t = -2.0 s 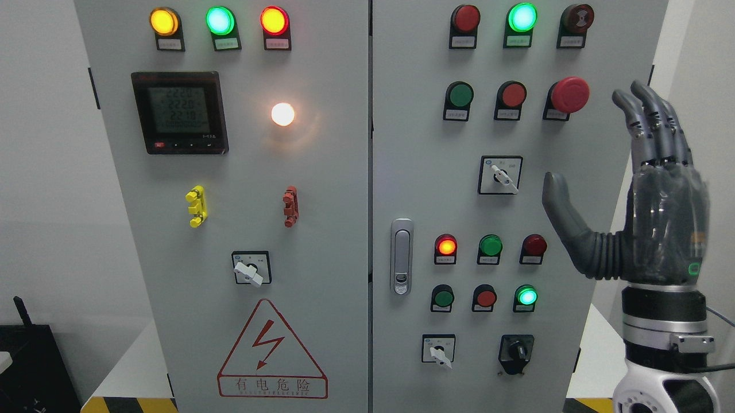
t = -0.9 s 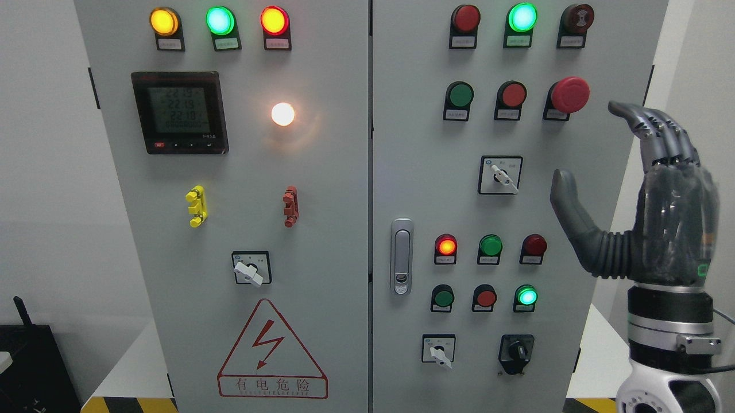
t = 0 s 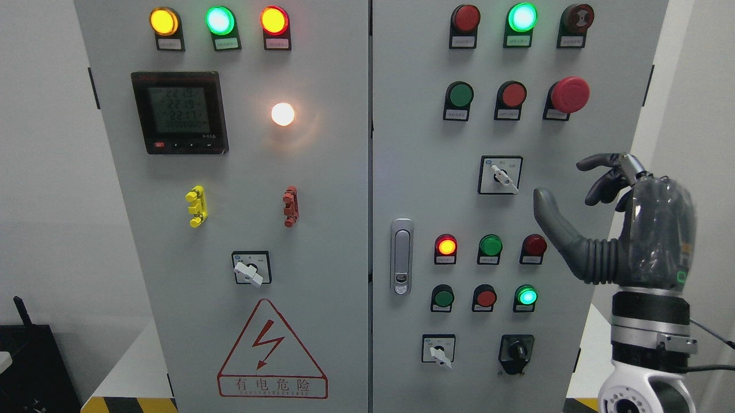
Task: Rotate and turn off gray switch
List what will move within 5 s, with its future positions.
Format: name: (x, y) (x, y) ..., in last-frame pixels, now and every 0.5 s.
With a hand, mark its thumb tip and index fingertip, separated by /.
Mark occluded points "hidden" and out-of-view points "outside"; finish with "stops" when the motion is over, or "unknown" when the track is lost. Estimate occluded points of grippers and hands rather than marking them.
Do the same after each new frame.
gray five-fingered robot hand: (540, 190)/(578, 165) (516, 196)/(551, 181) (507, 192)/(540, 183) (500, 188)/(529, 183) (494, 184)/(524, 182) (492, 182)/(521, 180) (489, 181)/(519, 180) stops

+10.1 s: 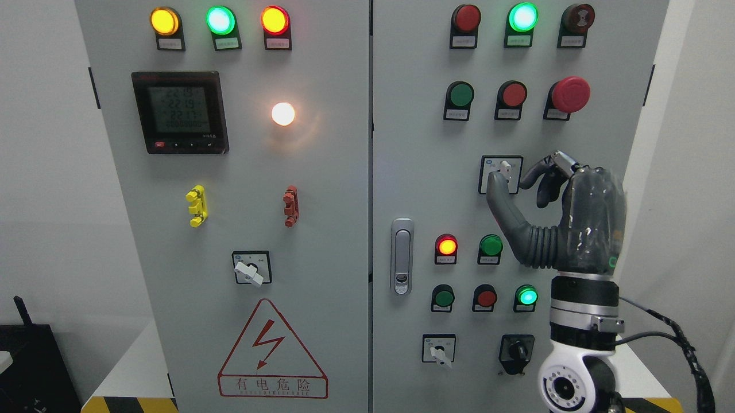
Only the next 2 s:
gray five-fingered robot hand: (495, 173)/(521, 185) (502, 211)/(532, 193) (508, 249)/(542, 202) (514, 282)/(553, 208) (518, 288)/(565, 203)

